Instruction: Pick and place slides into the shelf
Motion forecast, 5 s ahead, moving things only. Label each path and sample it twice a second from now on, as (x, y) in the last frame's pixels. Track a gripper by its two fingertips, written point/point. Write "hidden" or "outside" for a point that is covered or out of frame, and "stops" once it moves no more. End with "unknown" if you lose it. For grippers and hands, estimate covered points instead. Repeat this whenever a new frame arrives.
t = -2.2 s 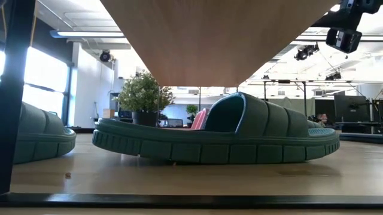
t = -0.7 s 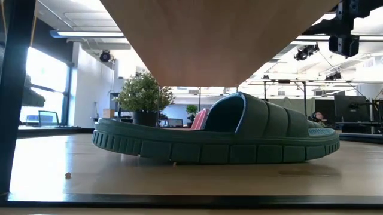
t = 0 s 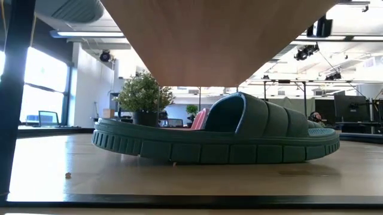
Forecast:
dark green slide sandal: (55, 4) hidden hidden hidden hidden hidden hidden hidden hidden (378, 18) (377, 80)
robot's right gripper: outside/(277, 0) outside outside outside outside outside outside outside outside outside outside

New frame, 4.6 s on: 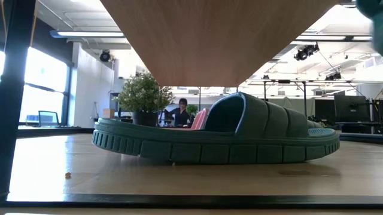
dark green slide sandal: (378, 18) (377, 90) (370, 120) (361, 136) (349, 145) (336, 147) (327, 148) (324, 147) (319, 146) (314, 144) (308, 142)
dark green slide sandal: (217, 134) (217, 134) (217, 134) (217, 134) (217, 134) (217, 134) (217, 134) (222, 134) (228, 132) stops
wooden shelf with black metal frame: (203, 78) (203, 78) (203, 78) (203, 78) (202, 78) (197, 78) stops
robot's left gripper: outside outside outside outside outside (79, 60)/(42, 55) (83, 100)/(51, 98) (111, 124)/(88, 125) (133, 128)/(122, 133) (123, 127)/(111, 132) (119, 126)/(104, 132)

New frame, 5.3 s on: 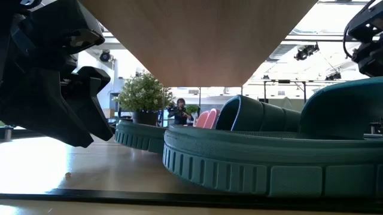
dark green slide sandal: (311, 145) (311, 145) (311, 145) (307, 145) (273, 145) (244, 145) (232, 145) (219, 145) (214, 145) (214, 145) (204, 144)
robot's left gripper: (119, 126)/(104, 133) (116, 130)/(100, 137) (107, 137)/(86, 144) (98, 141)/(73, 147) (104, 134)/(79, 138) (104, 134)/(79, 138) (105, 134)/(81, 138) (103, 137)/(80, 143) (99, 140)/(75, 146) stops
robot's right gripper: outside outside outside outside outside outside outside outside (372, 127)/(372, 127) (335, 126)/(335, 126) (338, 135)/(338, 135)

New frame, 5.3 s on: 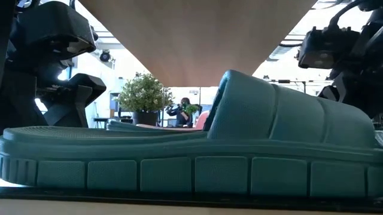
robot's left gripper: (99, 140)/(76, 147) (100, 140)/(76, 147) (89, 128)/(71, 134) (86, 105)/(72, 109) (89, 96)/(75, 99) (96, 85)/(83, 87) (87, 84)/(73, 86) (79, 58)/(65, 56) (88, 14)/(74, 5) stops
robot's right gripper: (332, 138)/(332, 138) (322, 137)/(322, 137) (321, 138)/(321, 138) (329, 129)/(329, 129) (330, 94)/(330, 94) (305, 72)/(305, 72) (294, 75)/(294, 76) (285, 87)/(285, 87) (274, 75)/(279, 79) (282, 94)/(289, 94) (287, 110)/(293, 108)

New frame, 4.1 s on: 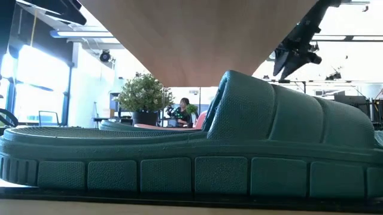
robot's left gripper: (89, 14)/(74, 6) (91, 12)/(77, 2) (90, 14)/(76, 5) (90, 15)/(76, 6) (90, 15)/(76, 6) (90, 15)/(76, 6) (90, 15)/(76, 6) (92, 14)/(79, 6) (101, 6)/outside outside outside
robot's right gripper: (274, 76)/(280, 80) (283, 99)/(290, 98) (287, 113)/(293, 110) (288, 118)/(294, 115) (299, 125)/(305, 120) (305, 126)/(309, 122) (307, 118)/(307, 118) (311, 105)/(311, 105) (309, 88)/(309, 88) (306, 81)/(306, 81) (278, 43)/(278, 43)

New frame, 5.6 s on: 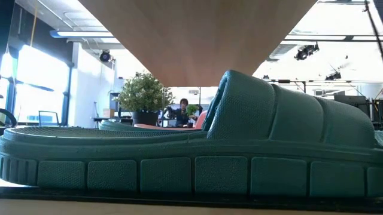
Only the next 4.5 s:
robot's right gripper: (234, 29)/(234, 29) (214, 37)/(214, 37) (212, 37)/(212, 37) (211, 37)/(211, 37) (211, 36)/(211, 36) (210, 35)/(212, 37) (216, 14)/(220, 19) outside outside outside

